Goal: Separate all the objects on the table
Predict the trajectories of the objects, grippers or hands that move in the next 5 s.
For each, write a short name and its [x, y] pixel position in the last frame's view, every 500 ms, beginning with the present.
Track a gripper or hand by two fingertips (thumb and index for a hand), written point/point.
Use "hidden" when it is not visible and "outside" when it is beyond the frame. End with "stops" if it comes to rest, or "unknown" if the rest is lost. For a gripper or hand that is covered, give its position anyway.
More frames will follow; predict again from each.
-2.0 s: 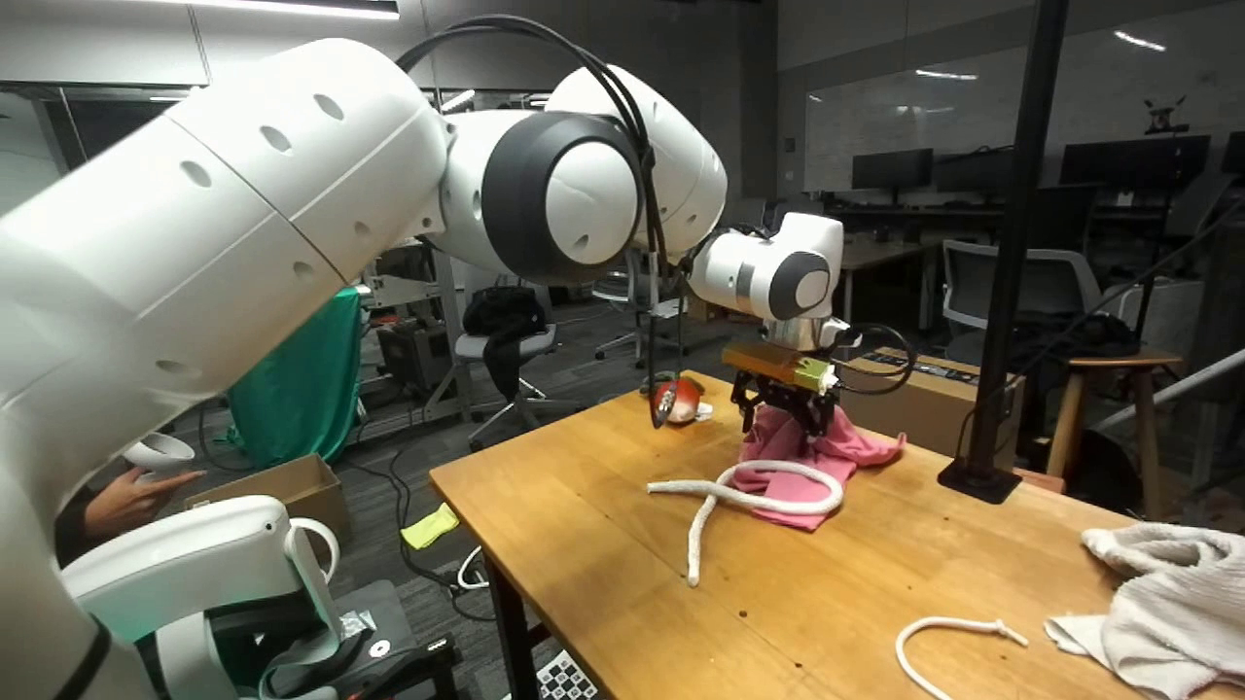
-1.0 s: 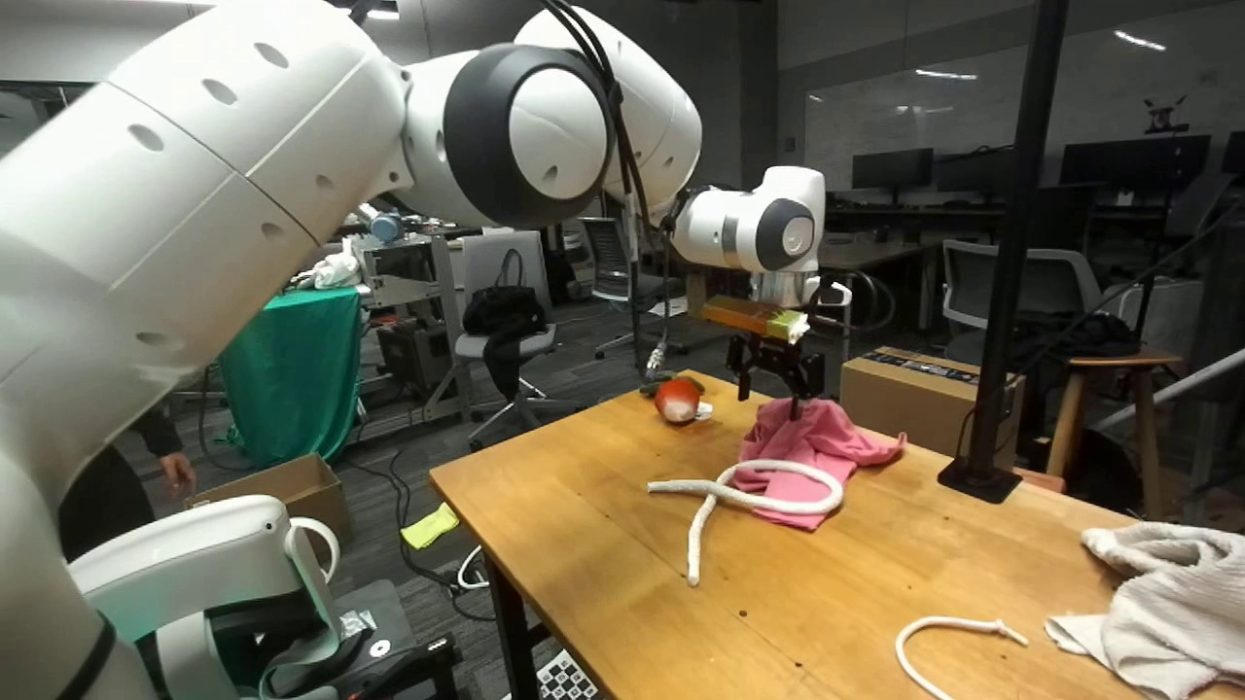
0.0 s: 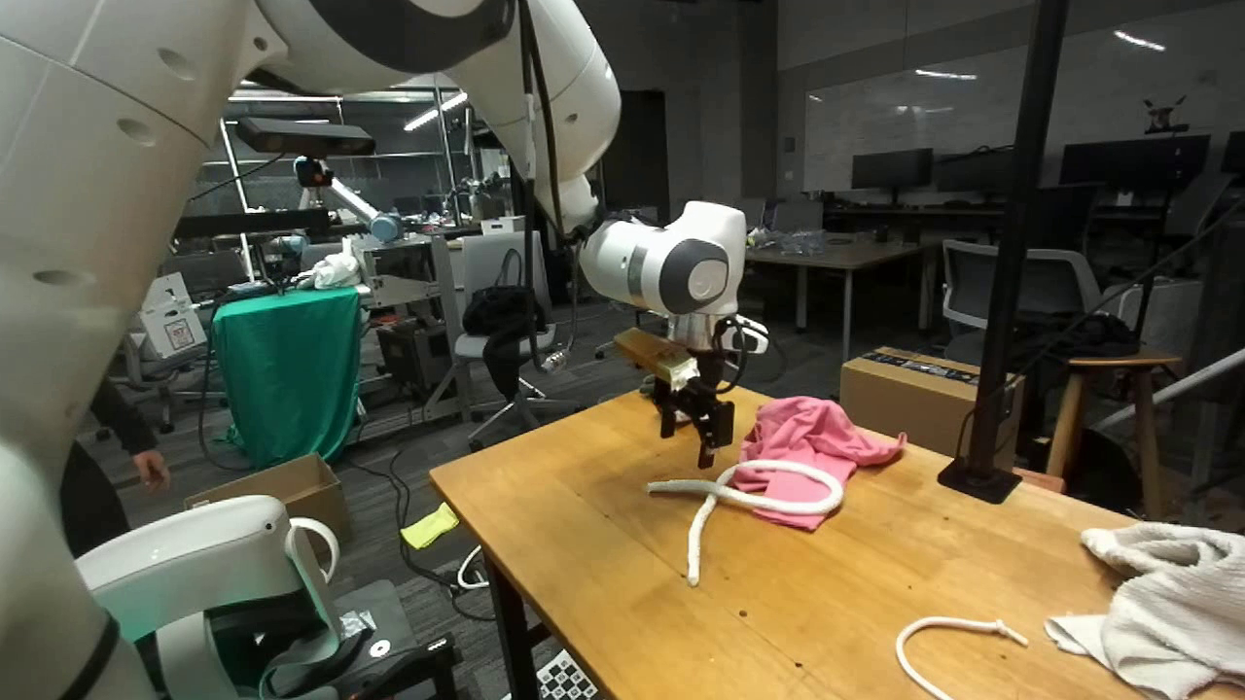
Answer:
thick white rope: [751, 502] [751, 502] [751, 502] [751, 502] [751, 502] [751, 502] [751, 501] [750, 500] [743, 495] [735, 487] [712, 464]
gripper: [706, 465]/[669, 438] [681, 498]/[646, 467] [671, 511]/[637, 478] [685, 507]/[651, 475] [715, 494]/[679, 464] [726, 494]/[690, 465] [725, 513]/[689, 482] [720, 506]/[692, 482] [710, 497]/[700, 489] [703, 490]/[699, 487] [692, 458]/[687, 455]

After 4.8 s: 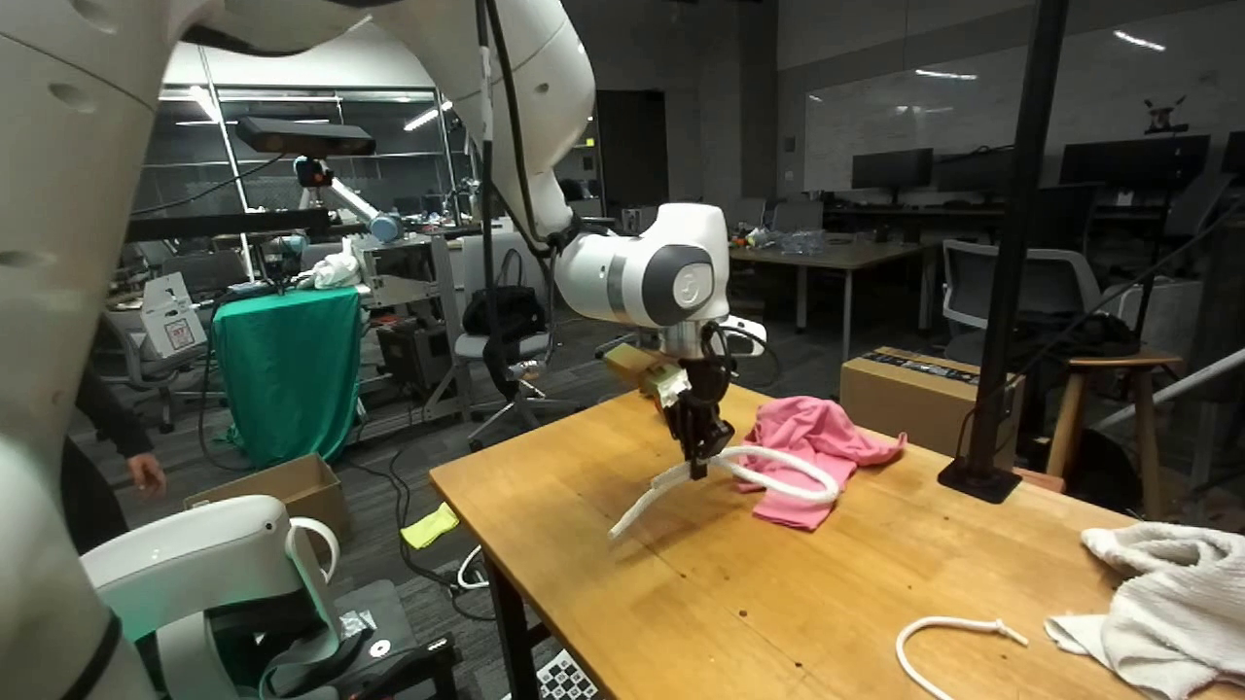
thick white rope: [731, 480] [683, 439] [631, 406] [575, 401] [543, 413] [534, 438] [537, 465] stops
human hand: [140, 488]/[159, 494] [140, 488]/[159, 494] [140, 488]/[159, 494] [140, 488]/[159, 494] [140, 488]/[159, 494] [141, 487]/[160, 493] [145, 487]/[164, 493] [155, 490]/[174, 497] [165, 493]/[185, 502] [163, 499]/[182, 509] [157, 502]/[176, 511]
gripper: [700, 476]/[695, 472] [668, 427]/[663, 424] [616, 392]/[609, 390] [561, 393]/[554, 392] [526, 402]/[519, 401] [522, 421]/[515, 419] [558, 437]/[524, 432] [617, 440]/[558, 430] [670, 461]/[613, 442] [727, 497]/[669, 469] [823, 542]/[759, 502]

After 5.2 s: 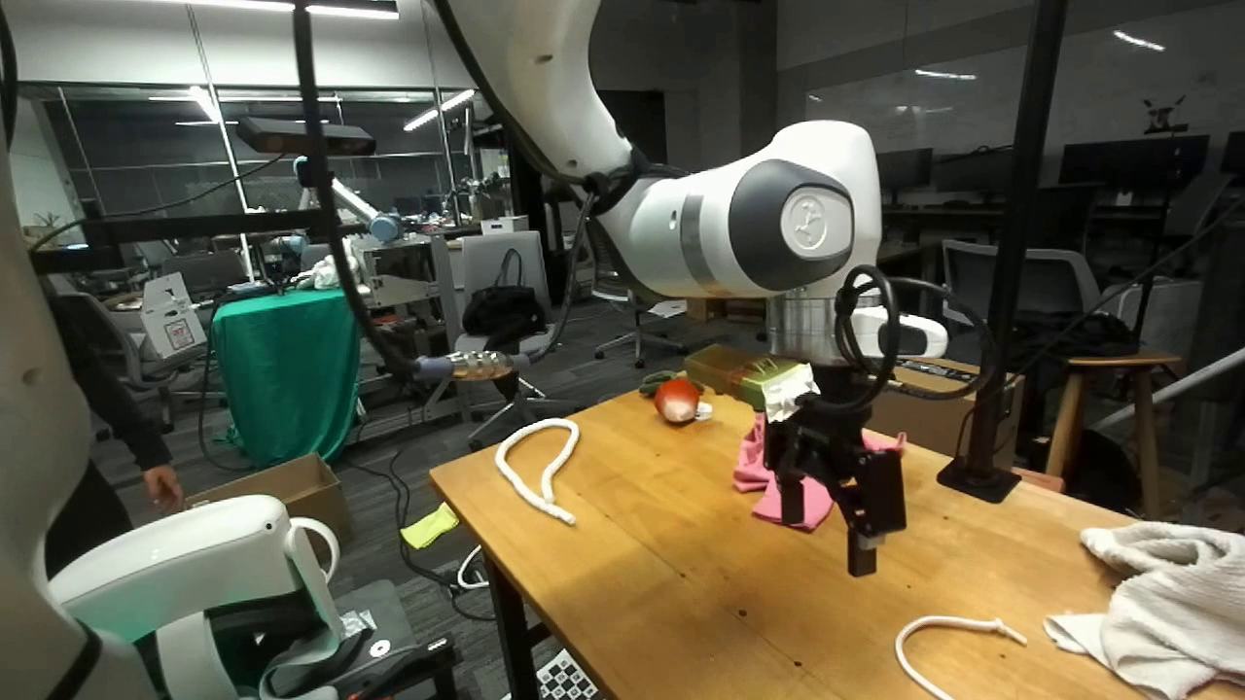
human hand: [156, 502]/[175, 511] [152, 502]/[171, 511] [137, 505]/[157, 514] [117, 510]/[139, 518] stops
gripper: [862, 571]/[796, 525] [953, 667]/[888, 606] outside/[948, 678] outside outside outside outside outside outside outside outside

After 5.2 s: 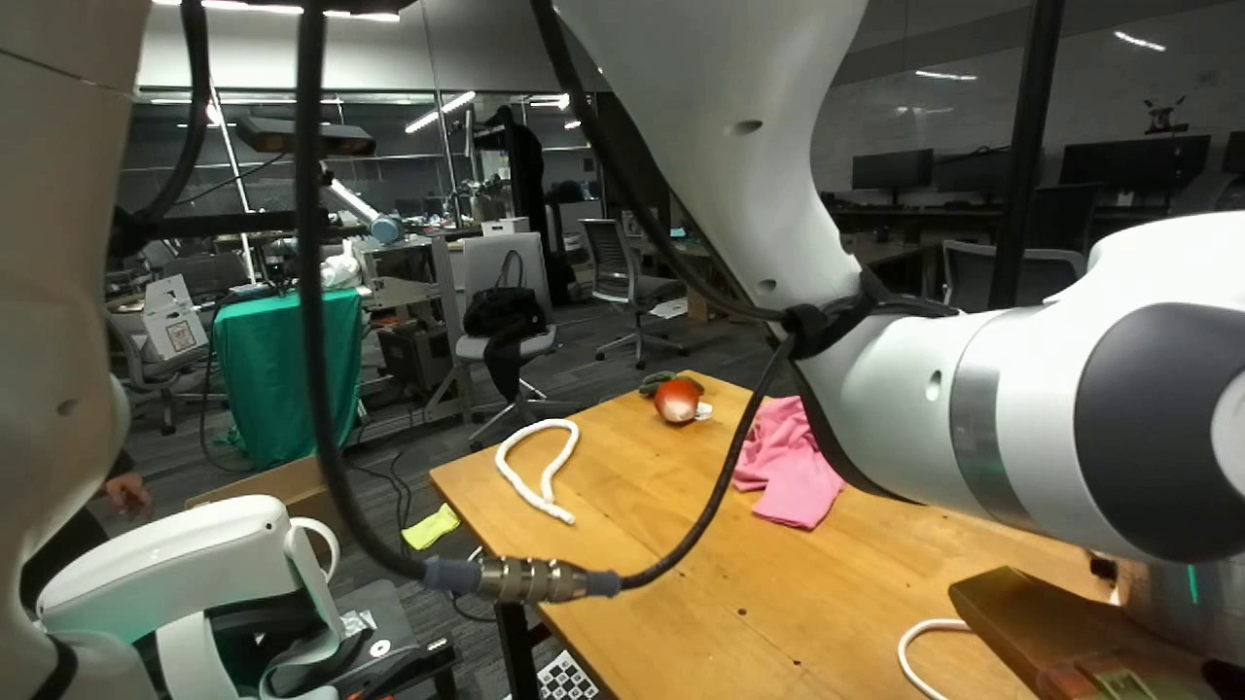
peach t-shirt: hidden hidden hidden hidden hidden hidden hidden hidden hidden [1051, 661] [1083, 635]
gripper: outside outside outside outside outside outside outside outside outside outside/[1135, 698] [1223, 654]/[1210, 637]

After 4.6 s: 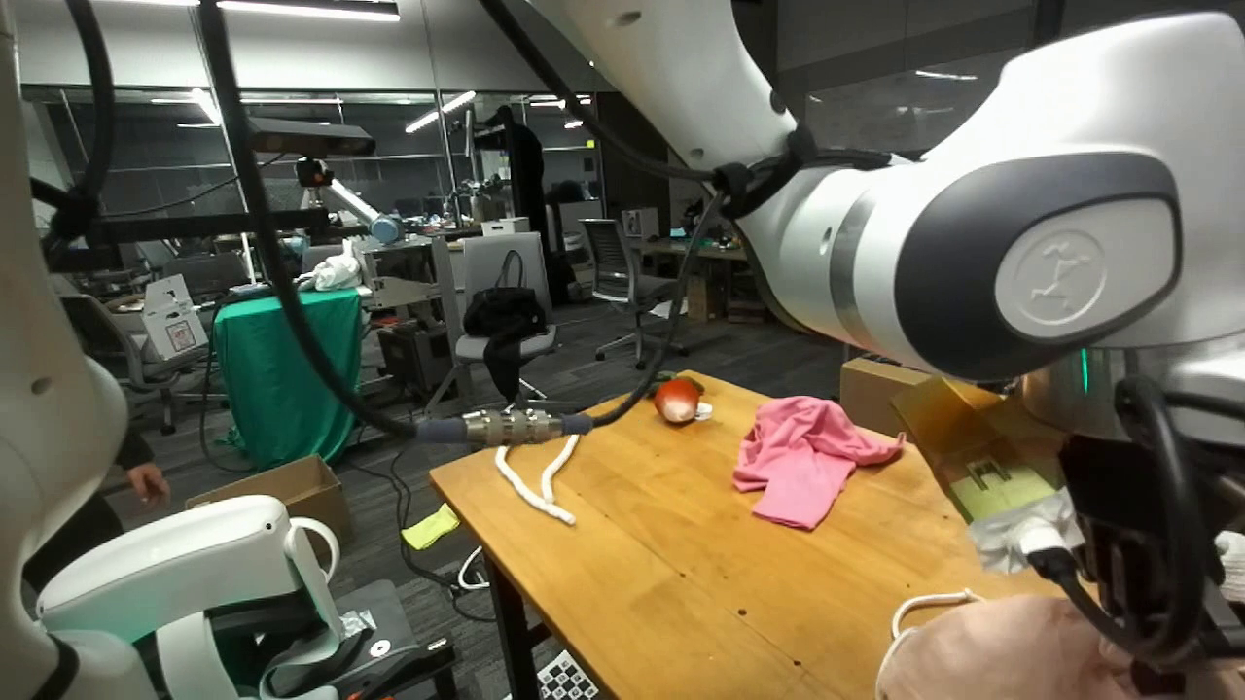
peach t-shirt: [1051, 661] [1091, 629] [1117, 546] [1094, 464] [1063, 396] [1030, 332] [918, 316] [805, 327] [767, 347] [730, 367] [701, 395]
thin white rope: [934, 649] [924, 646] [922, 646] [917, 642] [913, 637] [910, 630] stops
human hand: [140, 498]/[163, 504] [142, 506]/[163, 513] [134, 515]/[156, 523] [128, 520]/[149, 526] stops
gripper: [1161, 691]/[1148, 675] [1239, 641]/[1226, 624] [1240, 451]/[1227, 440] [1122, 277]/[1113, 272] [1083, 177]/[1074, 174] [1078, 41]/[1068, 41] [928, 39]/[920, 39] [795, 104]/[788, 104] [744, 122]/[737, 122] [707, 157]/[699, 157] [683, 204]/[675, 203]

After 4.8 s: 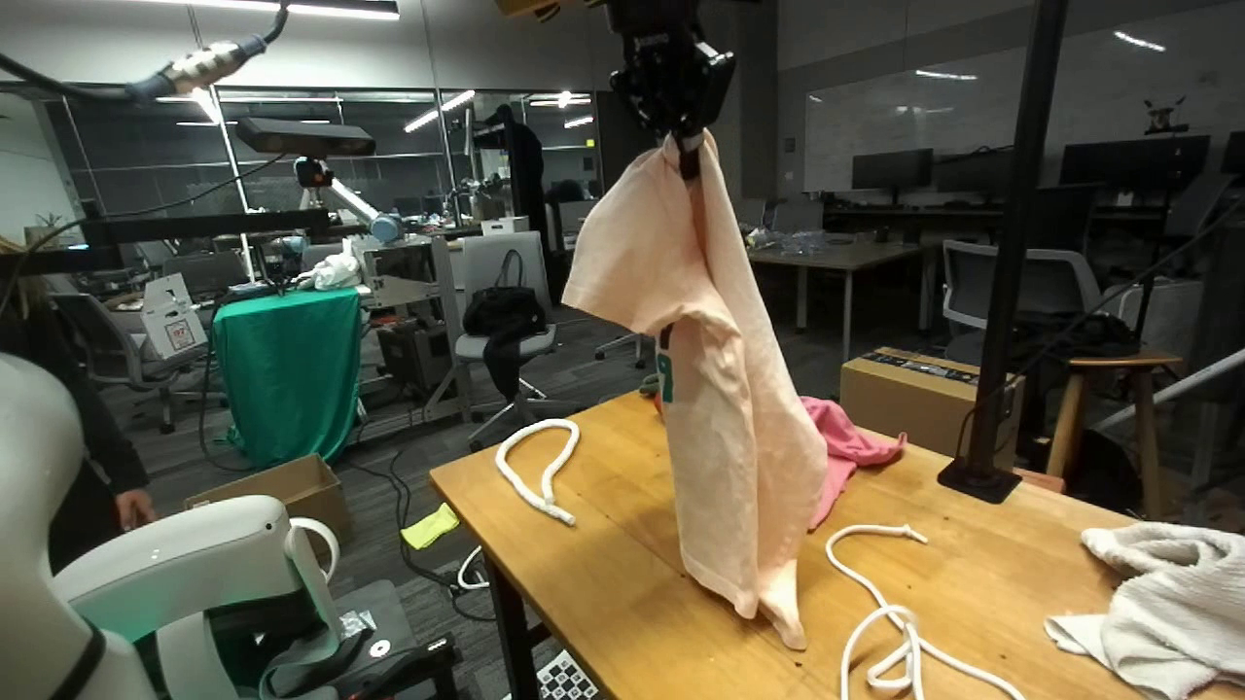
peach t-shirt: [708, 379] [691, 419] [673, 459] [664, 496] [674, 526] [683, 556] [689, 579] [691, 587] [689, 585] stops
gripper: [696, 176]/[689, 175] [665, 250]/[658, 249] [654, 309]/[647, 306] [664, 364]/[658, 361] [679, 418]/[672, 414] [665, 469]/[659, 464] [663, 522]/[657, 517] [662, 544]/[657, 538] [635, 527]/[630, 522] [621, 521]/[611, 510] [656, 522]/[614, 487]

